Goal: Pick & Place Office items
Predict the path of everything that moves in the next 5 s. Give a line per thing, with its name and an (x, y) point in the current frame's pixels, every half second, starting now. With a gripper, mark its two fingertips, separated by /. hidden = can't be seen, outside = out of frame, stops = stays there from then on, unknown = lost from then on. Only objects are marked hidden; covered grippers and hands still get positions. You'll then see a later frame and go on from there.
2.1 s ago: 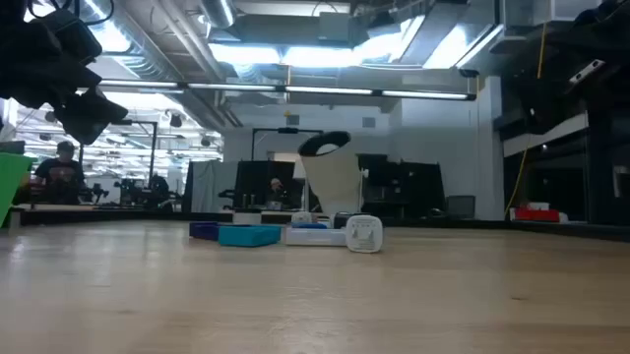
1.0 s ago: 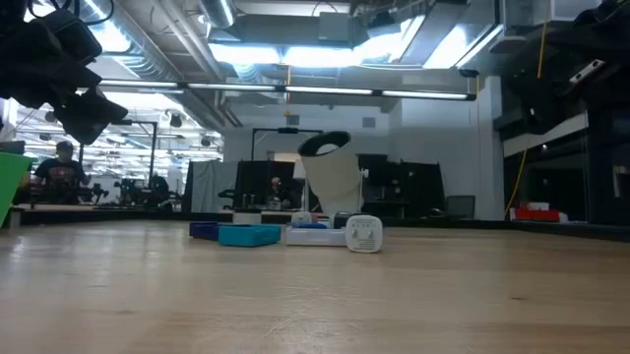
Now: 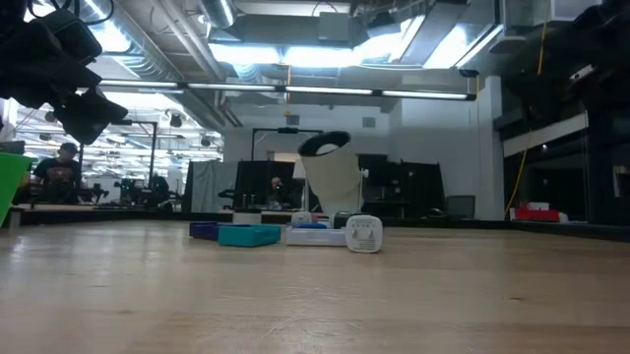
robot's left gripper: (122, 114)/(97, 84) (122, 114)/(97, 84) (122, 114)/(97, 84) (150, 91)/(136, 65) (152, 88)/(137, 61) (155, 81)/(143, 52) (154, 21)/outside (154, 14)/outside (157, 18)/outside (154, 10)/outside (152, 3)/outside
robot's right gripper: (552, 31)/(510, 71) (515, 76)/(500, 55) (515, 75)/(503, 47) outside outside (502, 35)/(500, 75) (444, 6)/(456, 36) outside outside outside/(387, 19) (351, 6)/(373, 37)

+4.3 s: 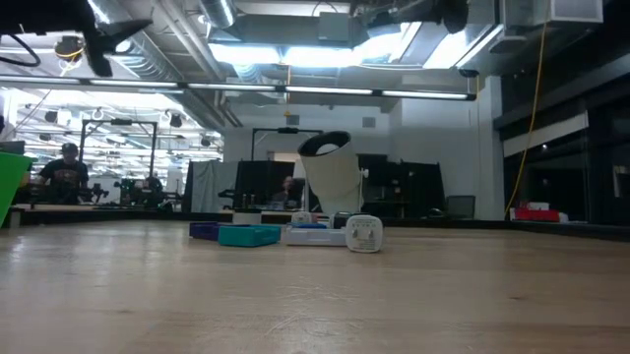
purple plastic box: (210, 231) (210, 231) (210, 231) (210, 231) (210, 231) (210, 231) (210, 231) (211, 231) (212, 154) (154, 36) (12, 40)
robot's left gripper: (155, 21)/outside (153, 6)/outside (154, 3)/outside (157, 84)/(145, 68) (205, 161)/(178, 155) (253, 206)/(228, 207) (234, 232)/(202, 233) (222, 250)/(204, 252) (214, 184)/(203, 173) (202, 5)/outside outside
robot's right gripper: outside/(399, 9) (358, 3)/(381, 30) outside/(360, 34) outside outside outside outside outside outside stops

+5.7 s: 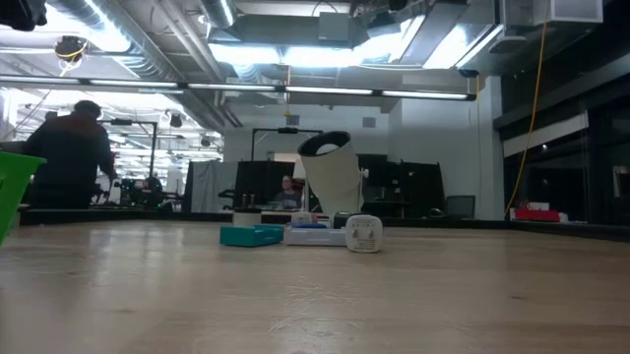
teal plastic box: (251, 235) (251, 235) (251, 235) (251, 235) (251, 235) (247, 235) (246, 228) (281, 145) hidden hidden hidden
translucent white plastic box: (319, 236) (319, 236) (319, 236) (319, 236) (319, 236) (320, 236) (324, 236) (356, 236) stops
robot's left gripper: outside (143, 102)/(161, 66) (220, 163)/(251, 150) (242, 197)/(284, 194) (225, 222)/(271, 225) (213, 246)/(258, 251) (216, 252)/(240, 256) (244, 124)/(266, 114) outside outside outside

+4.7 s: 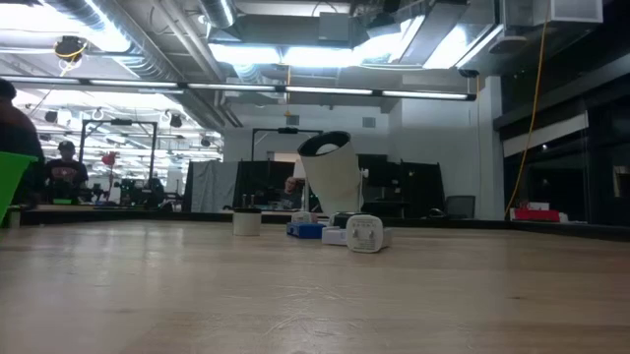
translucent white plastic box: (356, 236) (356, 236) (356, 236) (356, 236) (356, 236) (356, 236) (356, 236) (356, 236) (343, 232) (294, 89) (87, 54)
robot's left gripper: outside (0, 81)/outside (217, 130)/(207, 120) (306, 155)/(290, 152) (330, 197)/(308, 193) (333, 229)/(312, 227) (348, 228)/(330, 227) (342, 253)/(331, 253) (330, 241)/(328, 238) (284, 99)/(282, 83) (94, 39)/(73, 9)

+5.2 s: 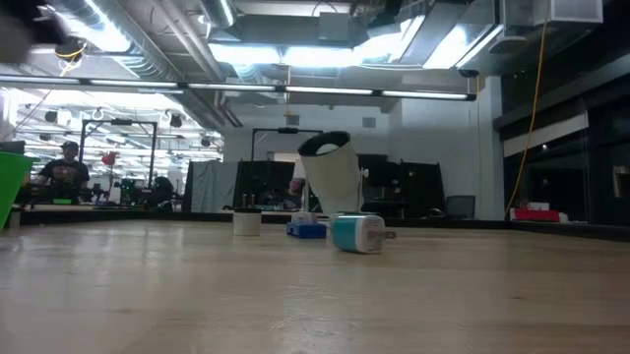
blue plastic box: (308, 230) (308, 230) (308, 230) (308, 230) (309, 230) (310, 231) (313, 224) (329, 188) hidden hidden hidden
robot's left gripper: outside outside outside (192, 91)/(181, 65) (284, 166)/(267, 163) (315, 212)/(284, 215) (319, 243)/(293, 246) (330, 224)/(320, 224) (329, 98)/(327, 89) outside (166, 9)/outside

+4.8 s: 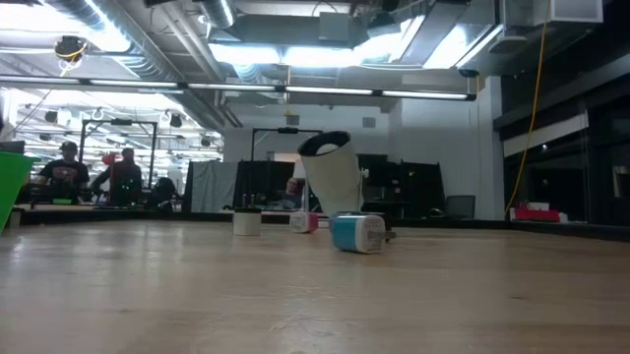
robot's left gripper: outside (81, 56)/(77, 23) outside outside outside (169, 11)/outside (201, 5)/outside (169, 23)/(183, 3) (163, 47)/(175, 25) stops
robot's right gripper: outside outside outside outside outside outside/(353, 11) (353, 65)/(369, 88) (369, 147)/(394, 157) (369, 204)/(402, 210) (361, 226)/(395, 231) (365, 235)/(395, 238)

